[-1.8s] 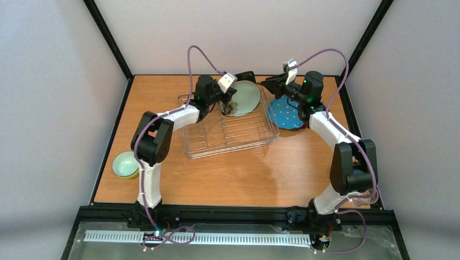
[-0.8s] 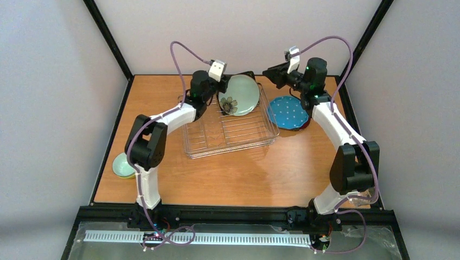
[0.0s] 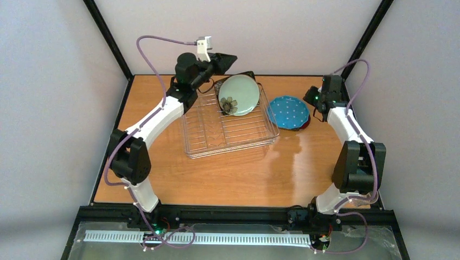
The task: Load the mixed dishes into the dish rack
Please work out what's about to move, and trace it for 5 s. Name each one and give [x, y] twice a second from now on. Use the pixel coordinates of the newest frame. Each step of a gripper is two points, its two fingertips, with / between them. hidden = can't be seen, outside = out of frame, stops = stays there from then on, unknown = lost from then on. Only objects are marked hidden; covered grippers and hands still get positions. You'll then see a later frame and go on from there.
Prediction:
blue polka-dot plate: [287, 113] [287, 113] [287, 113] [287, 113] [287, 113] [287, 111] [285, 110] [286, 107] [289, 105] [291, 103] [292, 101]
left gripper: [237, 58]/[236, 56] [238, 62]/[238, 60] [239, 67]/[238, 65] [239, 69]/[237, 67] [238, 70]/[237, 68] [238, 71]/[237, 69] [238, 72]/[238, 70] [240, 75]/[240, 73] [245, 81]/[244, 79] [248, 86]/[248, 84] [252, 91]/[251, 89]
right gripper: [303, 98]/[305, 101] [303, 105]/[306, 108] [305, 110]/[307, 114] [303, 114]/[305, 118] [298, 115]/[302, 120] [298, 116]/[301, 120] [298, 117]/[300, 119] [299, 117]/[301, 118] [303, 115]/[304, 116] [306, 113]/[307, 114] [308, 110]/[309, 111]

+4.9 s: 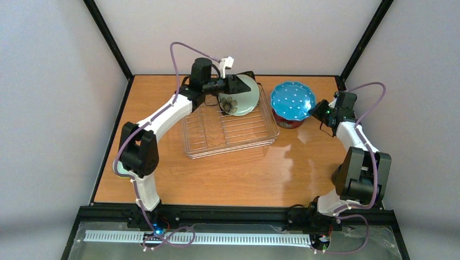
blue polka-dot plate: [293, 101] [291, 98] [285, 96] [279, 96] [277, 94] [277, 94] [275, 93] [258, 92] [239, 88] [240, 95] [240, 101]
left gripper: [251, 90]/[250, 88] [256, 95]/[255, 93] [262, 95]/[260, 95] [269, 94]/[266, 96] [270, 93]/[267, 95] [270, 92]/[267, 94] [267, 91]/[266, 92] [252, 90]/[251, 90] [234, 88]/[232, 86] [235, 95]/[234, 93] [236, 101]/[235, 99]
right gripper: [308, 111]/[309, 112] [307, 108]/[308, 109] [301, 106]/[302, 107] [295, 104]/[296, 106] [294, 104]/[295, 106] [292, 104]/[293, 105] [288, 101]/[291, 105] [291, 97]/[295, 101] [295, 99]/[299, 102] [297, 96]/[300, 101] [298, 93]/[302, 100]

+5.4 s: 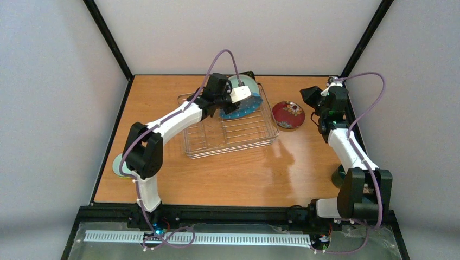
pale green flower plate: [239, 96] [239, 96] [239, 96] [239, 95] [239, 95] [239, 93] [238, 92] [237, 91] [237, 91] [237, 88] [234, 84]
blue polka-dot plate: [241, 106] [241, 107] [243, 107] [244, 106] [245, 106] [245, 105] [245, 102] [246, 100] [246, 99] [247, 97] [246, 95]
wire dish rack: [228, 121] [228, 121] [228, 121] [228, 121] [229, 120] [229, 119] [229, 118] [229, 117] [229, 116] [230, 115] [229, 111]
black square plate: [236, 90] [236, 90] [236, 90] [236, 90] [236, 89] [236, 88] [236, 87] [235, 86] [235, 86] [234, 83] [231, 80]
left gripper: [236, 107]/[236, 105] [237, 108]/[236, 106] [238, 107]/[237, 105] [239, 107]/[238, 104] [239, 108]/[238, 106] [239, 106]/[238, 104] [239, 103]/[238, 101] [240, 100]/[239, 98] stops

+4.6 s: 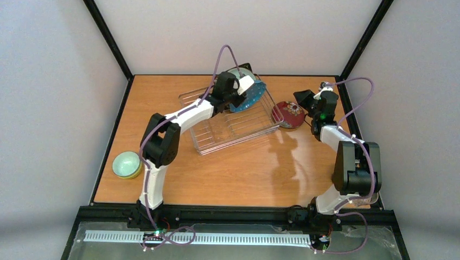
blue polka-dot plate: [247, 96] [245, 94] [243, 92] [241, 90] stops
left gripper: [244, 98]/[242, 96] [242, 98]/[241, 96] [238, 97]/[237, 95] [233, 96]/[231, 93] [228, 93]/[226, 90] [227, 90]/[223, 86] [226, 93]/[222, 87] [225, 96]/[223, 89] [225, 99]/[223, 91] [226, 101]/[224, 94] [227, 103]/[225, 96]
right gripper: [293, 93]/[298, 101] [293, 91]/[297, 100] [291, 87]/[295, 96] [288, 81]/[292, 90] [285, 77]/[290, 85] [286, 75]/[290, 83] [282, 83]/[287, 89] [278, 94]/[282, 97] [277, 97]/[281, 98] [278, 94]/[282, 96] [279, 91]/[283, 94]

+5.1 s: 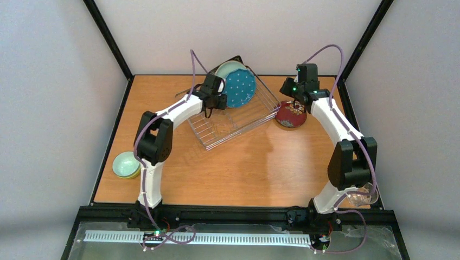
pale green flower plate: [233, 80] [232, 81] [227, 85] [221, 91] stops
blue polka-dot plate: [238, 88] [237, 89] [233, 94] [229, 101] stops
wire dish rack: [228, 108] [227, 109] [223, 114] [219, 121] stops
black square plate: [229, 77] [228, 78] [223, 82] [218, 88] stops
left gripper: [227, 103]/[226, 97] [226, 105]/[226, 99] [223, 111]/[222, 104] [219, 117]/[219, 110] [221, 113]/[220, 105] [223, 108]/[222, 101] [227, 104]/[226, 97] [232, 100]/[229, 94] [235, 97]/[232, 92] stops
right gripper: [279, 91]/[283, 93] [279, 92]/[282, 95] [278, 93]/[282, 96] [281, 97]/[285, 100] [295, 103]/[299, 106] [303, 108]/[307, 112] [302, 113]/[306, 118] [302, 118]/[305, 124] [301, 120]/[304, 127] [299, 118]/[304, 125] [298, 115]/[303, 123]

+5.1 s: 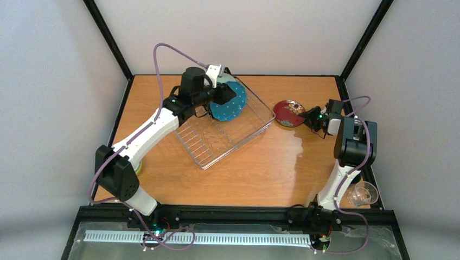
red floral plate: [290, 113] [288, 111] [289, 111] [291, 104] [295, 94] [296, 86] [289, 87] [280, 91] [275, 92] stops
left gripper: [236, 96]/[234, 91] [236, 97]/[234, 92] [238, 97]/[235, 93] [242, 97]/[239, 93] [247, 97]/[245, 94] [254, 97]/[253, 95] [262, 94]/[260, 96] [268, 92]/[265, 95] stops
right gripper: [298, 115]/[303, 122] [298, 118]/[300, 119] [299, 116]/[301, 118] [303, 111]/[304, 112] [306, 101]/[308, 103] [308, 93]/[309, 95] [303, 94]/[303, 96] [294, 97]/[295, 99] [289, 98]/[290, 99] [285, 99]/[286, 101] [281, 100]/[282, 102]

